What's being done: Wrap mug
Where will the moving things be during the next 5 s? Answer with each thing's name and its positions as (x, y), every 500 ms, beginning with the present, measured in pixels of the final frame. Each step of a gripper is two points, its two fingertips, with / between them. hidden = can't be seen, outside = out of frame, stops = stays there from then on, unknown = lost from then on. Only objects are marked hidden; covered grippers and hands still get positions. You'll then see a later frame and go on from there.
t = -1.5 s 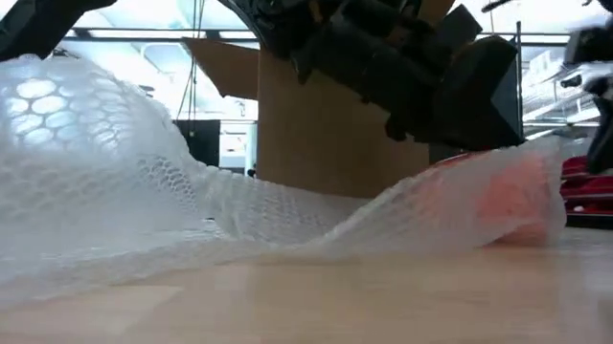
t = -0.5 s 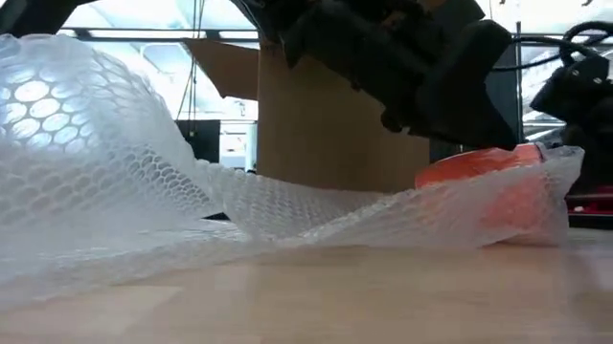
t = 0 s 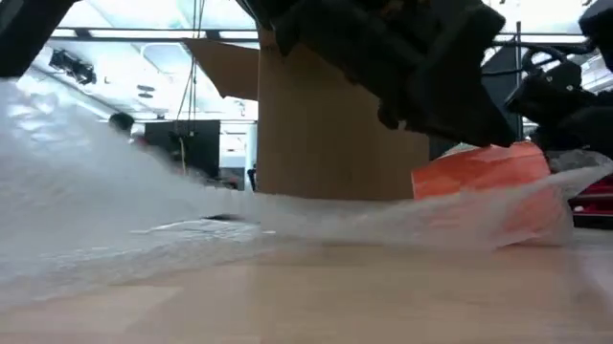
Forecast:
orange and white mug: (485, 193) (472, 182) (460, 170) (452, 176) (444, 181) (437, 186) (435, 186) (433, 187) (434, 187) (430, 187) (420, 189)
bubble wrap sheet: (235, 205) (254, 218) (273, 231) (268, 230) (263, 229) (259, 227) (261, 226) (263, 225) (263, 225) (261, 224) (254, 223)
left gripper: (512, 144)/(505, 145) (451, 187)/(438, 186) (390, 230)/(372, 226) (413, 183)/(395, 184) (437, 135)/(417, 143) (453, 103)/(434, 114) (439, 135)/(424, 142) (424, 166)/(415, 169) (413, 180)/(406, 183) (407, 188)/(401, 190) (404, 193)/(396, 195)
right gripper: (543, 156)/(557, 167) (512, 141)/(526, 154) (482, 127)/(494, 140) (473, 132)/(492, 149) (464, 137)/(489, 158) (456, 140)/(486, 164) (453, 135)/(485, 156) (450, 131)/(484, 149) (460, 104)/(486, 120) (469, 108)/(486, 121) (467, 152)/(476, 162)

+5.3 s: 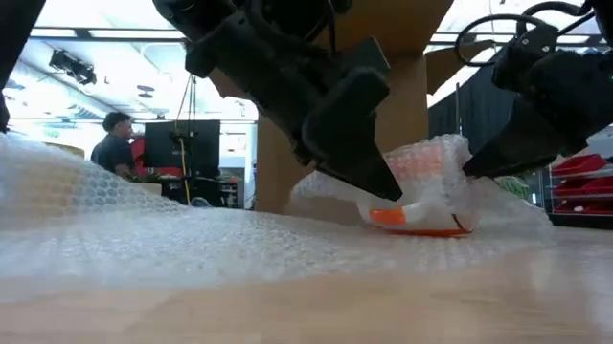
orange and white mug: (416, 190) (430, 189) (433, 189) (420, 189) (406, 189) (399, 188) (401, 188) (406, 186) (427, 182) (443, 184) (435, 187)
bubble wrap sheet: (251, 222) (259, 222) (255, 222) (243, 220) (232, 218) (222, 215) (218, 213) (221, 212) (248, 217) (259, 219) (248, 219)
left gripper: (400, 197)/(394, 199) (398, 199)/(391, 202) (402, 195)/(395, 198) (386, 163)/(377, 166) (369, 131)/(359, 135) (355, 134)/(338, 138) (351, 169)/(330, 175) (355, 176)/(339, 182) (355, 191)/(341, 198) stops
right gripper: (464, 168)/(469, 176) (493, 129)/(501, 134) (535, 208)/(543, 214) (499, 204)/(506, 211) (462, 200)/(469, 209) (436, 196)/(443, 206) (427, 189)/(434, 199) (432, 177)/(438, 187) (464, 163)/(473, 178) (498, 165)/(505, 174) (468, 176)/(476, 184)

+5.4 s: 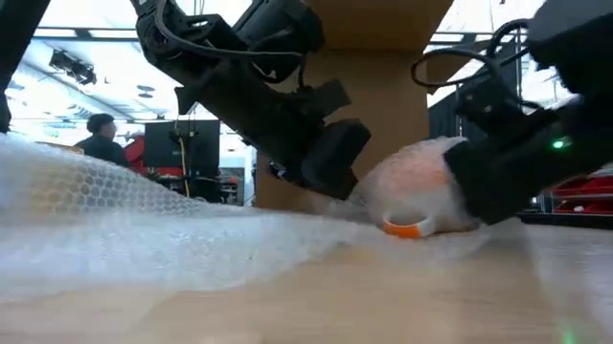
orange and white mug: (423, 189) (431, 188) (430, 188) (429, 188) (429, 187) (430, 188) (427, 188) (412, 182) (414, 166) (422, 141) (410, 146)
bubble wrap sheet: (235, 218) (238, 219) (235, 219) (232, 220) (229, 222) (225, 231) (224, 231) (215, 218) (245, 225) (277, 226) (266, 207)
left gripper: (355, 191)/(343, 200) (357, 194)/(344, 202) (356, 194)/(343, 202) (355, 195)/(342, 202) (353, 195)/(342, 203) (353, 196)/(341, 204) (351, 198)/(339, 206) (347, 201)/(336, 208) (333, 210)/(322, 213) (312, 211)/(303, 213) (271, 194)/(262, 196)
right gripper: (432, 186)/(441, 196) (463, 189)/(471, 201) (464, 178)/(472, 189) (466, 166)/(473, 177) (474, 152)/(481, 162) (496, 142)/(502, 147) (472, 173)/(480, 183) (436, 163)/(444, 175) (431, 127)/(439, 141) (433, 81)/(446, 96) (398, 85)/(429, 94)

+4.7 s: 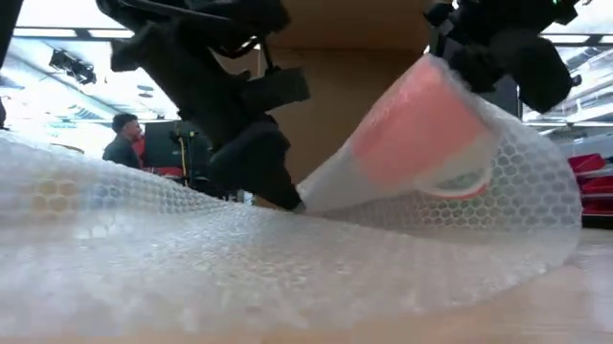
orange and white mug: (424, 130) (400, 157) (405, 170) (407, 163) (401, 159) (398, 159) (399, 155) (395, 135) (392, 157) (388, 172) (383, 174)
bubble wrap sheet: (283, 220) (256, 199) (261, 204) (262, 205) (258, 202) (254, 205) (254, 206) (259, 216) (245, 218) (242, 212) (250, 203)
left gripper: (304, 208)/(295, 211) (250, 184)/(239, 185) (235, 161)/(211, 175) (280, 179)/(272, 183) (282, 167)/(274, 171) (237, 148)/(229, 153) (263, 144)/(256, 152) (321, 218)/(307, 224) (339, 198)/(325, 203) (353, 180)/(339, 185) (344, 163)/(332, 169)
right gripper: (429, 63)/(446, 79) (376, 100)/(418, 103) (374, 120)/(419, 118) (377, 106)/(420, 109) (374, 103)/(416, 107) (373, 101)/(415, 105) (370, 101)/(413, 102) (374, 75)/(410, 81) (371, 95)/(407, 103) (365, 107)/(401, 117) (359, 108)/(394, 119)

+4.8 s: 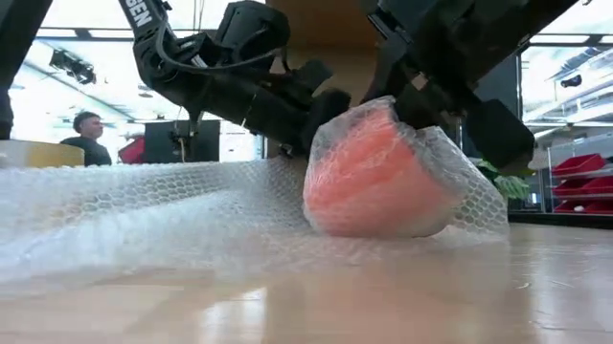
orange and white mug: (383, 174) (384, 175) (385, 175) (387, 138) (404, 64) (442, 82) (459, 144) (455, 169) (449, 173) (447, 177) (453, 179)
bubble wrap sheet: (249, 201) (252, 207) (255, 212) (274, 203) (289, 193) (267, 202) (280, 231) (300, 248) (302, 249) stops
left gripper: (357, 171)/(345, 177) (323, 151)/(313, 157) (289, 131)/(281, 136) (270, 121)/(262, 127) (264, 195)/(253, 204) (165, 253)/(181, 250) (55, 249)/(103, 250) (88, 167)/(128, 159) (256, 88)/(263, 90) (397, 89)/(383, 107) (425, 134)/(411, 146)
right gripper: (358, 108)/(394, 118) (361, 107)/(395, 119) (363, 106)/(397, 119) (379, 67)/(409, 83) (415, 11)/(441, 22) (457, 36)/(478, 50) (473, 88)/(494, 108) (453, 105)/(486, 127) (437, 106)/(471, 129) (431, 108)/(461, 134) (420, 115)/(464, 142)

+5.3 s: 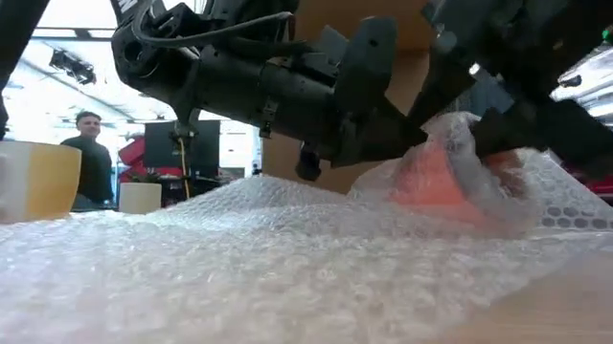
orange and white mug: (460, 181) (464, 180) (472, 179) (492, 180) (495, 179) (501, 178) (502, 179) (496, 178) (493, 178) (491, 179) (488, 181)
bubble wrap sheet: (305, 253) (308, 253) (312, 254) (315, 257) (312, 254) (316, 257) (321, 258) (316, 260) stops
left gripper: (427, 137)/(414, 148) (425, 142)/(412, 153) (420, 156)/(408, 166) (414, 176)/(400, 186) (430, 118)/(415, 130) (486, 145)/(469, 153) (482, 148)/(466, 157) (479, 149)/(464, 157) (475, 149)/(459, 157) (470, 152)/(455, 159) (464, 157)/(449, 163)
right gripper: (407, 126)/(469, 146) (438, 109)/(483, 134) (481, 101)/(513, 126) (549, 138)/(575, 146) (523, 189)/(532, 198) (536, 190)/(546, 198) outside (513, 166)/(527, 182) (511, 157)/(521, 167) (497, 161)/(506, 171) (475, 176)/(487, 189)

